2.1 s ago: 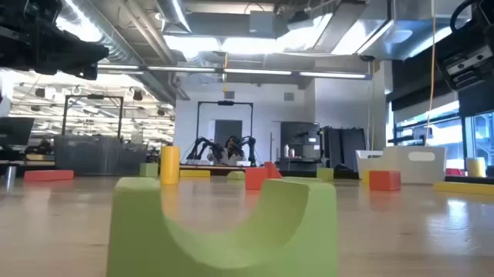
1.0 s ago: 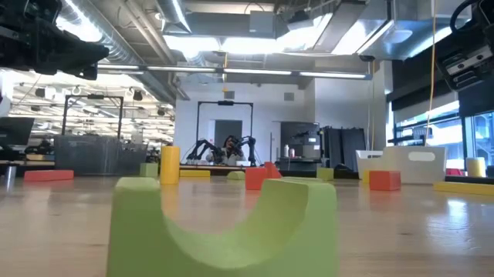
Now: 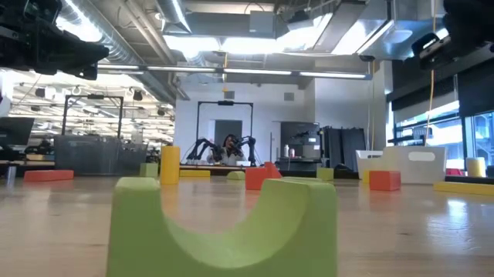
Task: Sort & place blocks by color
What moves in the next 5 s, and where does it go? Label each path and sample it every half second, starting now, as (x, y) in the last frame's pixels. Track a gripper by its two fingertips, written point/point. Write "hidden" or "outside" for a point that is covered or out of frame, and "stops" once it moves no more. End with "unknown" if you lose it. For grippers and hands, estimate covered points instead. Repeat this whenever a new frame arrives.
robot's right gripper: (441, 3)/(441, 3) (402, 12)/(401, 13) (406, 27)/(399, 36) (404, 55)/(386, 61) (385, 55)/(369, 62) (373, 68)/(358, 74) (366, 73)/(351, 78) (345, 64)/(332, 69) (367, 65)/(349, 73) (384, 65)/(355, 82) (370, 77)/(347, 92)

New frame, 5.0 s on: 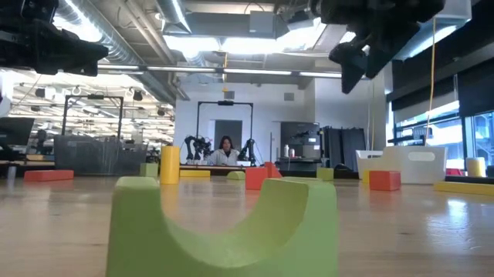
red rectangular block: (384, 181) (384, 181) (384, 181) (387, 181) (391, 181) (376, 167) (357, 148) (374, 140) (391, 132) hidden hidden
robot's right gripper: (370, 77)/(347, 92) (404, 131)/(368, 131) (400, 167)/(365, 160) (408, 188)/(372, 181) (412, 197)/(384, 193) (376, 183)/(366, 182) (343, 142)/(341, 145) (339, 103)/(346, 104) (378, 121)/(388, 120) (385, 152)/(395, 151) (383, 155)/(399, 154)

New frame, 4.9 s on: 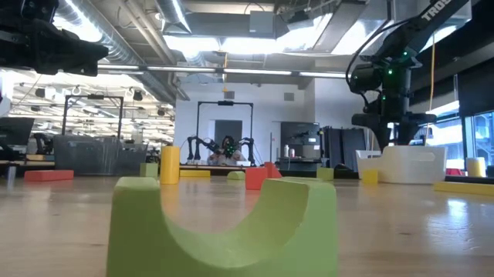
robot's left gripper: (105, 48)/(105, 48) (107, 50)/(107, 50) (119, 20)/(119, 20) (125, 21)/(125, 21) (119, 39)/(119, 39) (132, 32)/(132, 32) (127, 37)/(127, 37) (124, 41)/(128, 33) (119, 59)/(137, 37) (169, 78)/(177, 56) (184, 113)/(175, 109)
robot's right gripper: (383, 155)/(399, 154) (362, 138)/(374, 139) (340, 78)/(344, 88) (340, 44)/(334, 59) (347, 41)/(335, 53) stops

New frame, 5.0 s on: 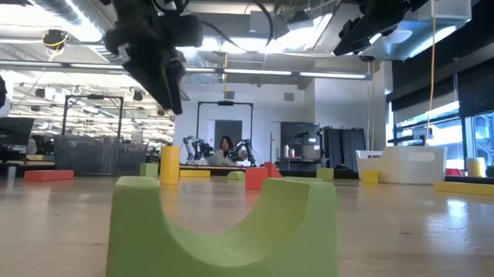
yellow cylinder block: (170, 165) (170, 165) (170, 165) (170, 165) (169, 165) (165, 118) (120, 119) (106, 146) (105, 158) stops
robot's left gripper: (184, 113)/(175, 109) (184, 135)/(176, 133) (179, 151)/(172, 148) (179, 167)/(171, 166) (178, 167)/(174, 167) (173, 119)/(174, 116) (116, 119)/(124, 120) (108, 149)/(117, 150) (102, 157)/(117, 157) (146, 110)/(158, 107) (175, 79)/(178, 66)
robot's right gripper: (347, 42)/(335, 54) (347, 42)/(335, 54) (347, 42)/(335, 54) (347, 41)/(335, 54) (347, 42)/(335, 54) (347, 41)/(335, 53) (347, 41)/(335, 53) (347, 41)/(335, 53) (346, 41)/(334, 53) (339, 34)/(329, 48) (326, 40)/(324, 58)

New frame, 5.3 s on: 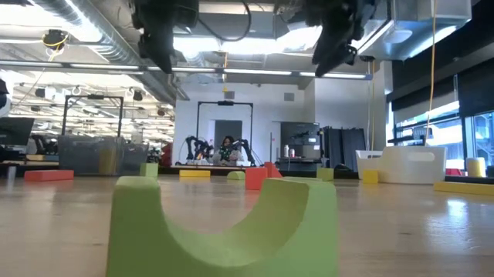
flat green rectangular block: (302, 182) (302, 182) (302, 182) (302, 182) (291, 134) (276, 78) (246, 7) (240, 4) (239, 2) (215, 5) (147, 9)
robot's left gripper: (172, 70)/(175, 55) (164, 53)/(166, 32) (161, 23)/outside (162, 18)/outside (160, 17)/outside (179, 22)/(173, 8) outside outside outside (222, 0)/outside outside
robot's right gripper: (314, 65)/(317, 77) (312, 126)/(316, 132) (307, 167)/(312, 169) (313, 192)/(316, 191) (310, 176)/(312, 176) (275, 66)/(275, 77) outside/(249, 15) outside/(242, 11) outside/(241, 10) outside/(241, 16) outside/(246, 26)

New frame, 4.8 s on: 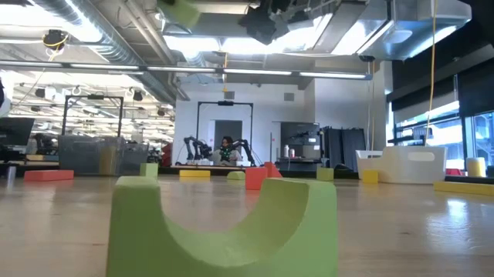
flat green rectangular block: (179, 11) (114, 7) hidden hidden hidden hidden hidden hidden hidden hidden hidden
robot's left gripper: (181, 4)/(179, 1) outside outside outside outside outside (56, 24)/(61, 16) (107, 33)/(114, 27) (122, 36)/(127, 34) (112, 30)/(115, 28) (112, 30)/(114, 29)
robot's right gripper: outside/(242, 22) outside/(256, 12) outside outside outside outside/(281, 6) (286, 18)/(294, 34) (274, 52)/(294, 66) (258, 85)/(286, 95) (241, 122)/(278, 129) (228, 180)/(264, 182)

